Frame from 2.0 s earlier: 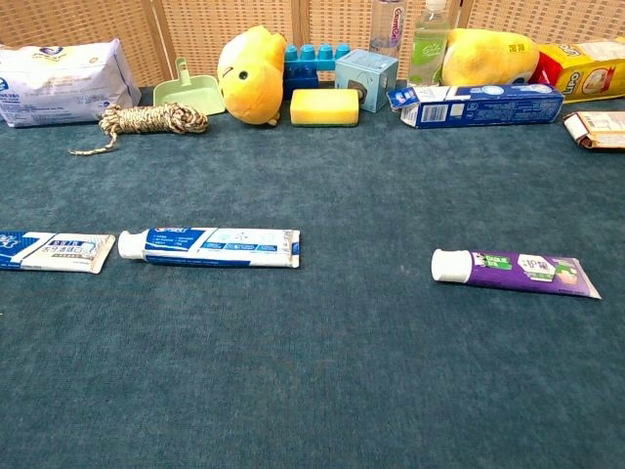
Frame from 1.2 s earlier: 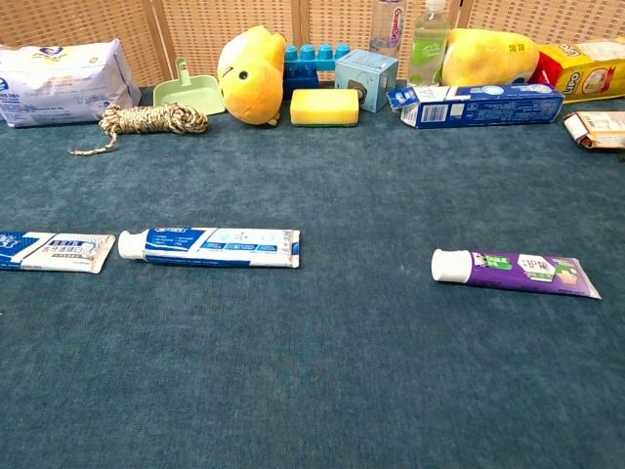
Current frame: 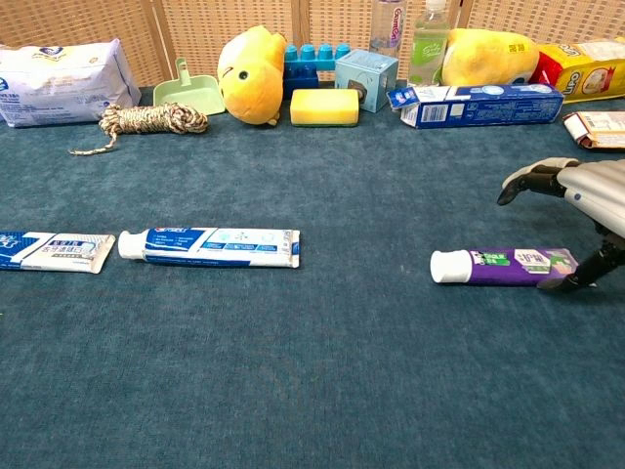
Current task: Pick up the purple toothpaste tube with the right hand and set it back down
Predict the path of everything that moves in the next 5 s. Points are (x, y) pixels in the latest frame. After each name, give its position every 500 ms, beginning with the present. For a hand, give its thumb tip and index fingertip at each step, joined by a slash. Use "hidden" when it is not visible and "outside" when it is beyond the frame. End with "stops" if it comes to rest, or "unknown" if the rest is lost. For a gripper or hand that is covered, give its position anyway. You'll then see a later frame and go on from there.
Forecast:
purple toothpaste tube: (509, 268) (501, 260) (501, 260) (501, 260) (502, 264) (499, 240) (523, 219) (520, 221) (523, 215) (534, 206) (538, 199)
right robot hand: (539, 285)/(500, 203) (522, 271)/(485, 210) (514, 277)/(478, 224) (516, 279)/(485, 236) (511, 284)/(488, 246) (494, 259)/(482, 222) (510, 240)/(505, 201) (502, 239)/(501, 199) (506, 232)/(505, 192) (515, 225)/(515, 185) (518, 218)/(519, 179)

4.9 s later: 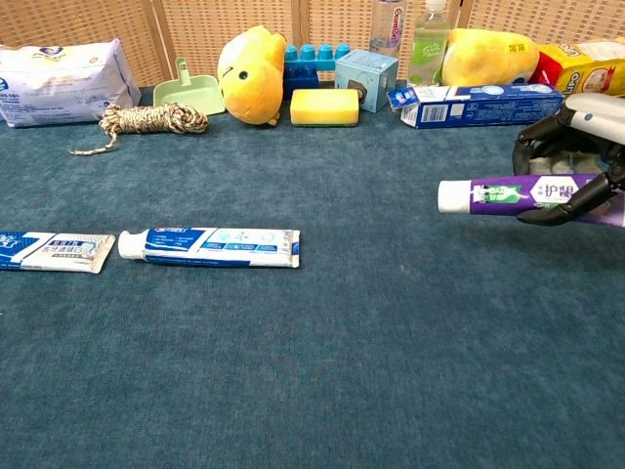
purple toothpaste tube: (540, 197) (529, 206) (520, 193) (516, 173) (511, 205) (493, 237) (466, 254) (443, 268) (404, 276) (381, 259) (371, 256)
right robot hand: (520, 217)/(520, 178) (512, 225)/(513, 183) (504, 206)/(503, 171) (505, 183)/(505, 149) (501, 220)/(495, 181) (481, 256)/(470, 210) (454, 274)/(441, 225) (432, 287)/(419, 237) (394, 294)/(384, 246) (372, 278)/(367, 234) (362, 274)/(358, 229)
left robot hand: outside outside outside outside (22, 157)/(83, 47) (129, 200)/(207, 95) (186, 245)/(272, 146) (214, 269)/(295, 190) (213, 272)/(284, 205) (214, 278)/(280, 215) (224, 268)/(281, 212)

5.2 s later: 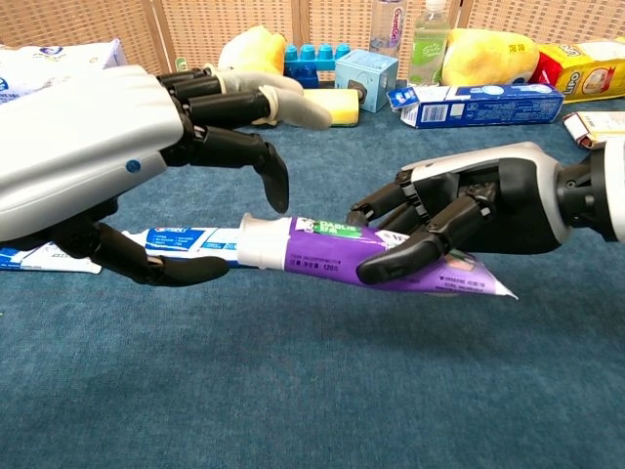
purple toothpaste tube: (367, 255) (364, 240) (361, 214) (356, 185) (368, 184) (368, 188) (383, 176) (399, 157) (417, 132) (434, 103) (438, 101)
right robot hand: (358, 273)/(355, 228) (354, 252)/(350, 212) (352, 219)/(350, 189) (353, 185)/(353, 168) (365, 185)/(364, 168) (366, 190)/(366, 172) (379, 171)/(377, 165) (396, 138)/(387, 150) (417, 104)/(399, 129) (433, 71)/(411, 101) (433, 70)/(412, 99)
left robot hand: (228, 265)/(281, 211) (234, 254)/(284, 201) (238, 231)/(308, 149) (243, 203)/(331, 88) (255, 198)/(323, 108) (256, 196)/(305, 127) (252, 185)/(287, 127) (246, 173)/(279, 117) (238, 167)/(266, 114) (234, 168)/(248, 124) (223, 158)/(244, 104)

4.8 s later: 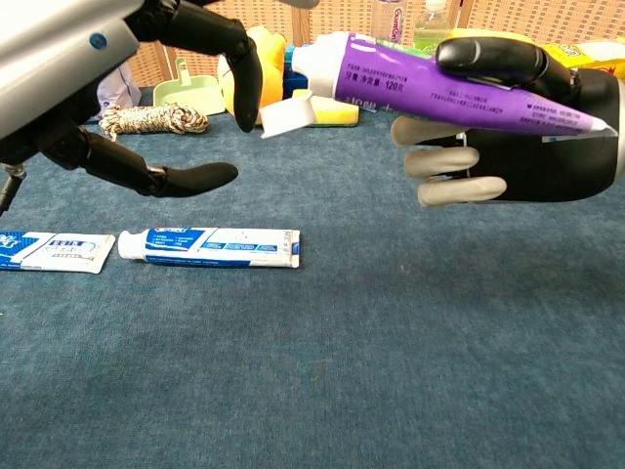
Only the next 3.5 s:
purple toothpaste tube: (441, 88) (432, 121) (441, 154) (465, 142) (505, 141) (479, 195) stops
right robot hand: (437, 55)/(414, 87) (427, 92)/(410, 117) (424, 141)/(418, 145) (443, 135)/(446, 125) (483, 137)/(494, 113) (525, 142)/(529, 127) (569, 116)/(566, 96) outside
left robot hand: (236, 171)/(246, 130) (204, 139)/(240, 65) outside outside outside outside outside outside

